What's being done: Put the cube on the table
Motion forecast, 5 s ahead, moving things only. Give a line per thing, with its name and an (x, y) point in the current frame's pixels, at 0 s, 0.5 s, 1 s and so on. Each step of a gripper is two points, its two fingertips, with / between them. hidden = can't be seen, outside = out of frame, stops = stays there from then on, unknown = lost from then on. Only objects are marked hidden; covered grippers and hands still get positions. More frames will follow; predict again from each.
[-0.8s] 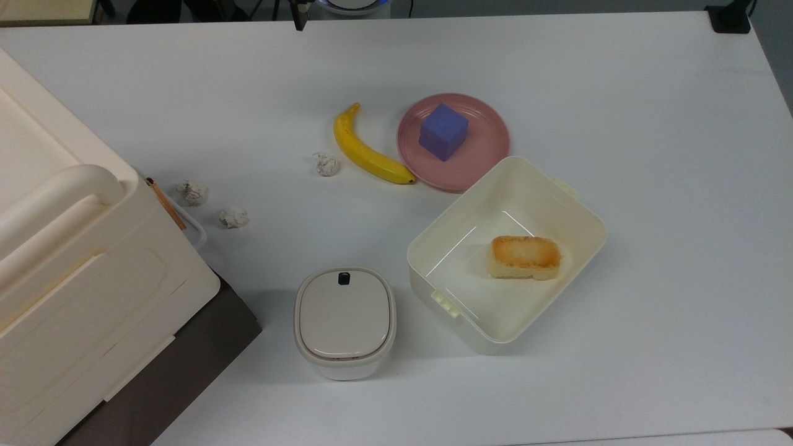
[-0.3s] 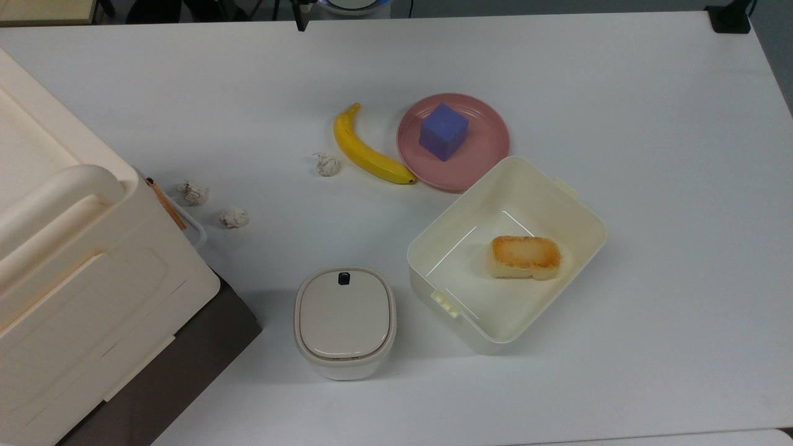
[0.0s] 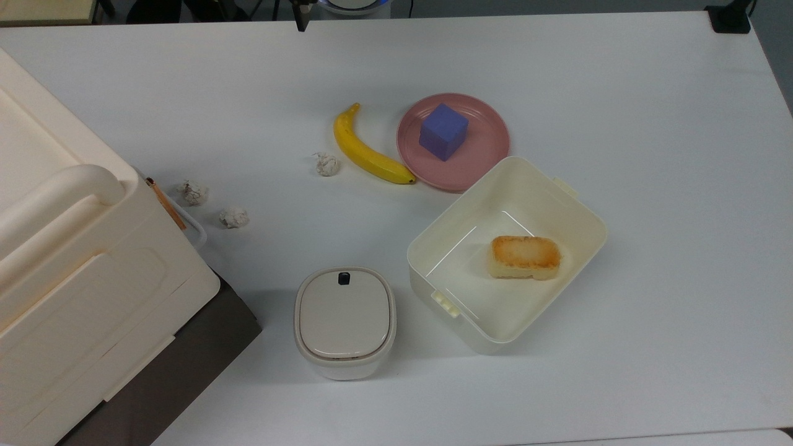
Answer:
purple cube: (444, 131) (444, 131) (444, 131) (444, 131) (444, 131) (444, 131) (444, 131) (441, 135) (438, 139) (429, 145) (385, 151)
gripper: (234, 18)/(300, 28) (234, 18)/(300, 28) (258, 32)/(326, 42) (343, 60)/(404, 60) (397, 64)/(451, 58) (426, 81)/(473, 69) (415, 119)/(456, 105) (411, 135)/(448, 121) (418, 136)/(442, 128) (412, 140)/(439, 134) (366, 144)/(397, 144)

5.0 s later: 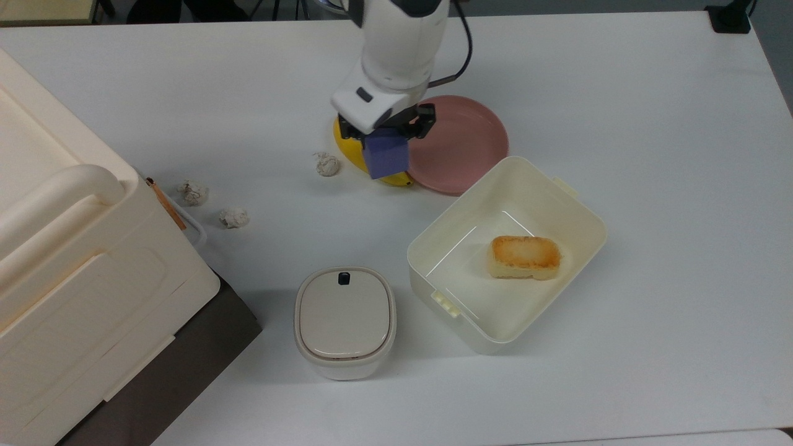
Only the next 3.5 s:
purple cube: (385, 151) (320, 174) (302, 188) (299, 195) stops
gripper: (366, 144)/(397, 144) (306, 164)/(336, 172) (292, 175)/(322, 186) (273, 172)/(320, 192) (255, 139)/(303, 165) (200, 28)/(252, 59) outside/(224, 15) (198, 3)/(257, 28)

